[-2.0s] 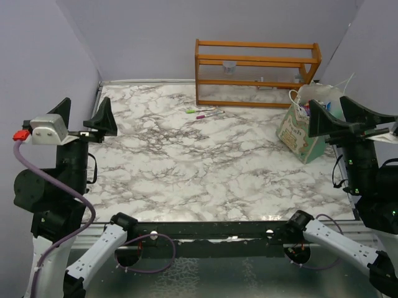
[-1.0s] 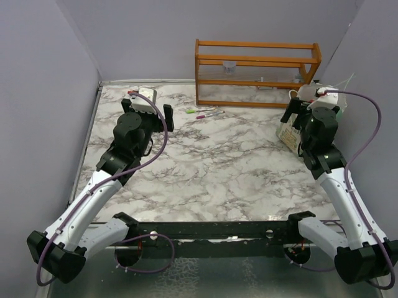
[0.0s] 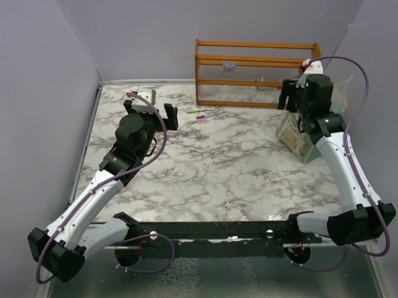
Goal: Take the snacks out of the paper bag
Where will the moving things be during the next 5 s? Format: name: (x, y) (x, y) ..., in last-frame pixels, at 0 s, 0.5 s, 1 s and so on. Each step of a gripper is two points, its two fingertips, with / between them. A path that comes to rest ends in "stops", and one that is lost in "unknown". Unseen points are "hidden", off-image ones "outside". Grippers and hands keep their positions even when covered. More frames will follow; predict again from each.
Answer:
green paper bag: (310, 124) (310, 124) (308, 124) (292, 129) (264, 138) (256, 140) stops
robot's right gripper: (281, 97)/(299, 97) (282, 98)/(283, 98) (267, 105)/(268, 105) (252, 115)/(253, 115) (212, 131)/(213, 130) (204, 120)/(213, 113) (248, 110)/(274, 106) (276, 93)/(299, 98) (277, 94)/(289, 97) (271, 99)/(275, 100) (272, 102)/(279, 103)

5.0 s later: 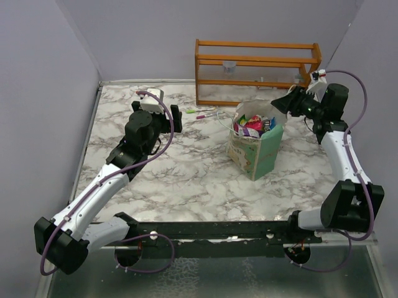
green paper bag: (256, 140) (256, 140) (256, 140) (256, 139) (251, 140) (257, 137) (266, 133) (266, 142) (264, 151) (264, 157) (264, 161)
red snack packet: (254, 124) (253, 124) (253, 124) (253, 124) (246, 130) (250, 127) (251, 120) (243, 136) (239, 150) hidden hidden
purple snack packet: (248, 132) (246, 132) (247, 132) (246, 132) (233, 143) (234, 137) (238, 126) (242, 143) (246, 162) (249, 171) (251, 176)
blue snack packet: (271, 124) (271, 124) (271, 124) (271, 124) (266, 126) hidden hidden (257, 146) (259, 148) (264, 152) (267, 155)
robot's left gripper: (156, 109)/(181, 112) (157, 109)/(182, 112) (158, 110)/(182, 113) (158, 110)/(182, 113) (158, 110)/(182, 113) (158, 110)/(182, 113) (159, 110)/(183, 113) (173, 111)/(195, 119) (200, 117)/(216, 133) (243, 159)/(250, 168) (244, 158)/(249, 160)
robot's right gripper: (272, 102)/(279, 103) (272, 103)/(275, 103) (266, 99)/(269, 99) (268, 90)/(269, 90) (273, 84)/(273, 84) (287, 84)/(288, 84) (279, 80)/(280, 80) (256, 103)/(257, 103) (258, 110)/(258, 109) (263, 113)/(264, 113) (265, 113)/(265, 112)

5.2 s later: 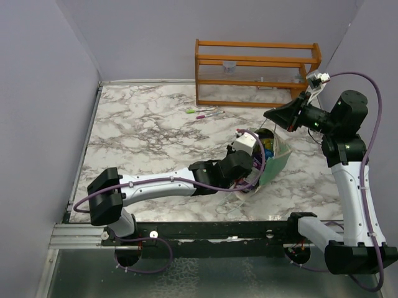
green paper bag: (264, 161) (265, 158) (266, 155) (264, 151) (262, 153) (259, 155) stops
red snack packet: hidden hidden hidden hidden hidden (222, 145) (185, 139) (159, 141) (162, 125) (162, 130) (162, 129)
purple snack packet: (250, 176) hidden hidden hidden hidden (238, 165) stops
robot's left gripper: (243, 156)/(248, 159) (234, 156)/(245, 161) (232, 150)/(242, 155) (230, 144)/(233, 145) (234, 144)/(234, 144) (226, 141)/(226, 141) (165, 122)/(166, 122) (158, 132)/(158, 132) (160, 118)/(160, 118) (157, 123)/(162, 121) (170, 106)/(190, 106)

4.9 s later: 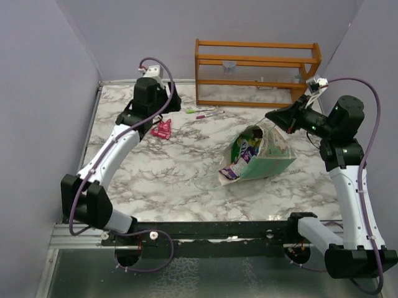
purple snack packet: (238, 165) (237, 165) (238, 164) (241, 161) (244, 158) hidden hidden (243, 160) (225, 145) (186, 131) (158, 129)
blue snack packet: hidden hidden hidden hidden hidden hidden hidden (250, 161) (240, 172) stops
robot's left gripper: (160, 101)/(178, 99) (187, 140)/(205, 147) (227, 168)/(236, 186) (236, 163)/(241, 173) (238, 162)/(243, 173) (241, 163)/(246, 173) (242, 166)/(243, 168) (237, 163)/(238, 165) (222, 150)/(223, 152) (181, 137)/(182, 137) (138, 129)/(139, 129)

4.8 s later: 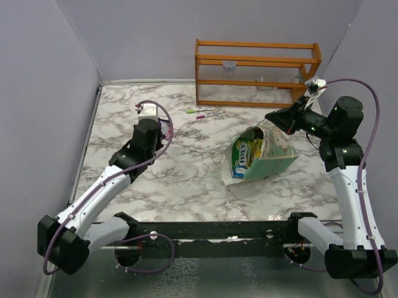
purple snack packet: (160, 129) (156, 130) (151, 130) (146, 131) stops
robot's left gripper: (154, 133)/(155, 133) (133, 124)/(134, 123) (129, 121)/(130, 121) (139, 128)/(144, 124) (135, 109)/(147, 104) (196, 141)/(207, 146) (233, 177)/(242, 186) (235, 170)/(243, 176) (233, 167)/(239, 172) (235, 169)/(240, 173) (236, 168)/(236, 168)

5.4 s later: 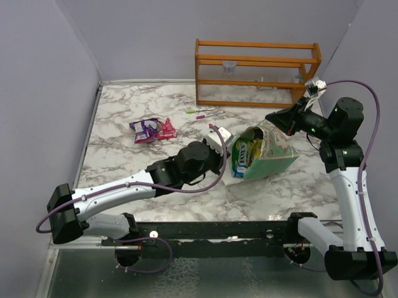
blue snack packet: (241, 171) hidden hidden hidden (244, 165) (219, 145) (178, 122) hidden (165, 130) hidden hidden
robot's left gripper: (230, 154)/(230, 154) (233, 166)/(239, 171) (235, 165)/(245, 174) (242, 169)/(244, 171) (239, 162)/(240, 162) (218, 148)/(218, 149) (156, 127)/(156, 127) (158, 112)/(158, 111) (156, 122)/(158, 121) (152, 121)/(168, 113) (187, 146)/(201, 145)

